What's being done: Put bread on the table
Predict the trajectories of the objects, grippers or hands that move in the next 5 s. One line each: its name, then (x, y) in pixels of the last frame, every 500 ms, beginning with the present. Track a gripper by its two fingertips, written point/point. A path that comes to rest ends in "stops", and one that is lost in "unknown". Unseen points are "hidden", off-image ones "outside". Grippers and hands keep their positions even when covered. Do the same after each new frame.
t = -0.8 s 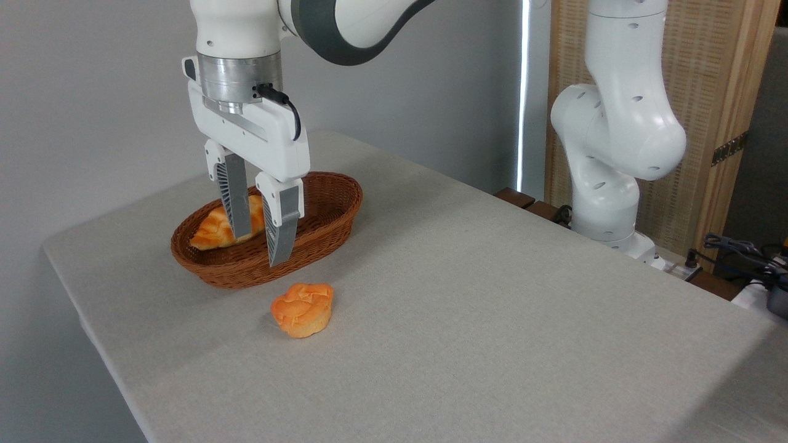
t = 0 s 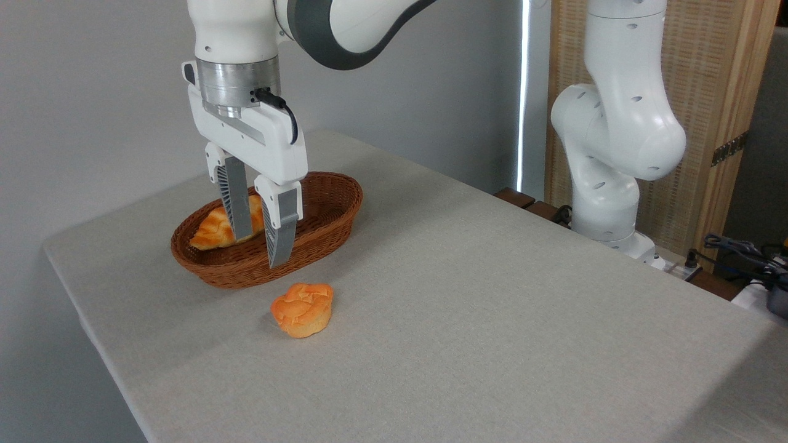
robot gripper: (243, 237)/(277, 265) (243, 237)/(277, 265) (243, 237)/(277, 265) (242, 232)/(276, 260) (240, 219)/(273, 249) (235, 212)/(264, 241) (229, 206)/(254, 233) (223, 214)/(248, 240) (224, 216)/(248, 241) (227, 219)/(245, 239) (225, 216)/(237, 228)

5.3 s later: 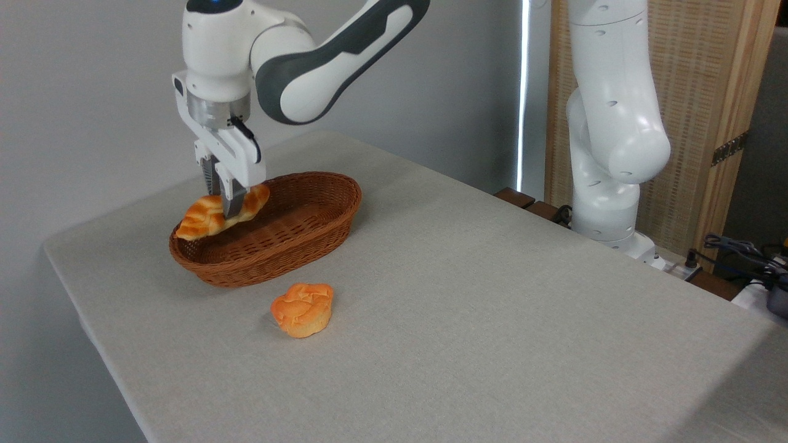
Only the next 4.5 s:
golden croissant bread: (222, 212) (268, 241) (314, 270) (364, 293) (355, 280) (341, 277) (345, 300) stops
robot gripper: (218, 206)/(230, 218) (264, 235)/(278, 248) (310, 265)/(327, 278) (356, 289)/(375, 305) (345, 276)/(366, 295) (320, 253)/(343, 278) (293, 230)/(319, 261) (252, 220)/(283, 250) (247, 238)/(286, 266) (257, 251)/(300, 277)

